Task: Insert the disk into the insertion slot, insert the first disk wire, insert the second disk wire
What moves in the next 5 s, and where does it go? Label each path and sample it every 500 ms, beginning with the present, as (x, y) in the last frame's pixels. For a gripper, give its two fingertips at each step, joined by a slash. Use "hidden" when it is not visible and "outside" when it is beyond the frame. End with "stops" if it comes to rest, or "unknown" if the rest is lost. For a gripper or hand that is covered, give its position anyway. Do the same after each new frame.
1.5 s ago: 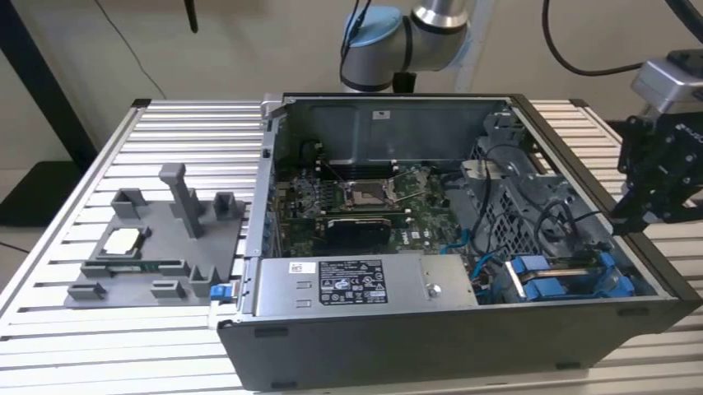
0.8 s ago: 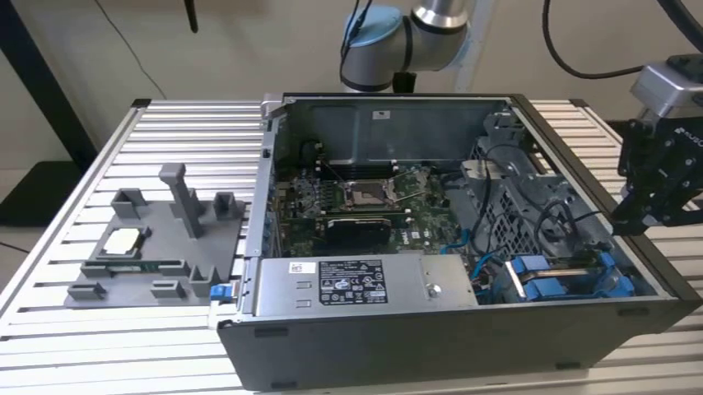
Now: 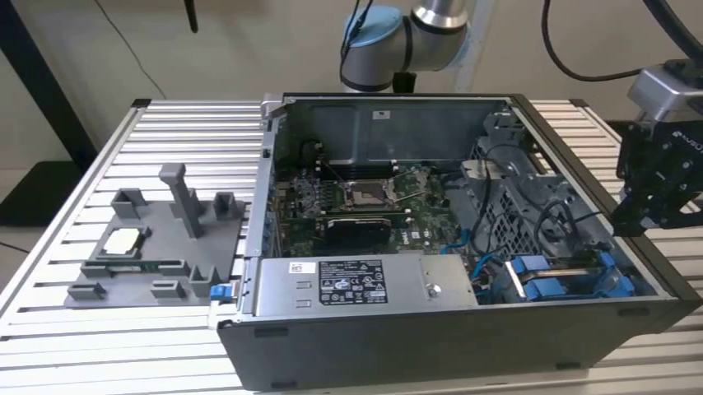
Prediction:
black disk cable: (574, 221) (572, 217) (570, 214) (567, 212) (564, 210) (562, 208) (559, 207) (555, 207) (550, 208) (546, 210) (545, 211)
gripper: (620, 221)/(630, 234) (615, 215)/(624, 228) (615, 215)/(621, 224) (616, 217)/(620, 221) (616, 216)/(619, 221) (613, 212)/(616, 217) (605, 212)/(608, 217) (592, 212)/(595, 217) (578, 214)/(581, 218) (569, 214)/(571, 219) (568, 215)/(570, 219)

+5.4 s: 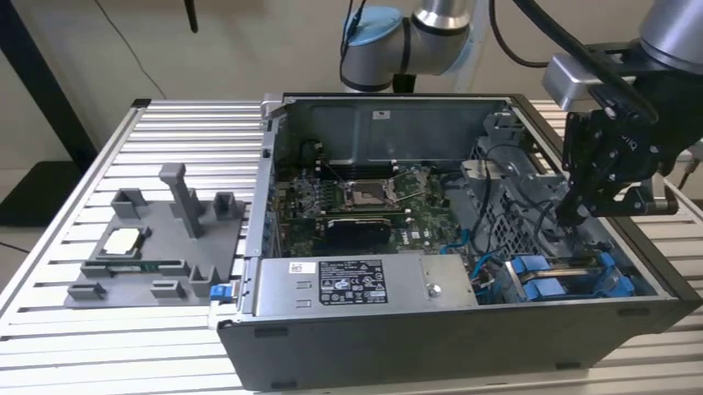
gripper: (567, 216)/(570, 220) (570, 222)/(572, 227) (570, 230)/(573, 234) (569, 236)/(572, 240) (571, 240)/(574, 244) (574, 243)/(577, 248) (574, 246)/(577, 251) (573, 248)/(576, 253) stops

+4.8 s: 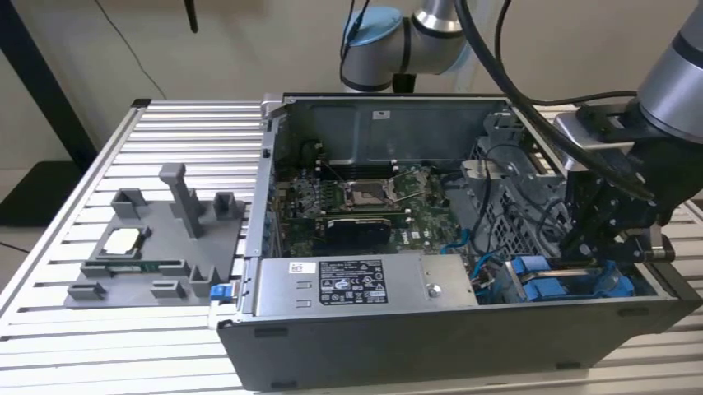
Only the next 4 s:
gripper: (571, 250)/(574, 255) (570, 254)/(572, 258) (569, 248)/(575, 259) (575, 240)/(582, 251) (579, 235)/(586, 246) (582, 230)/(589, 241) (586, 225)/(593, 236) (589, 221)/(596, 232) (590, 219)/(597, 231)

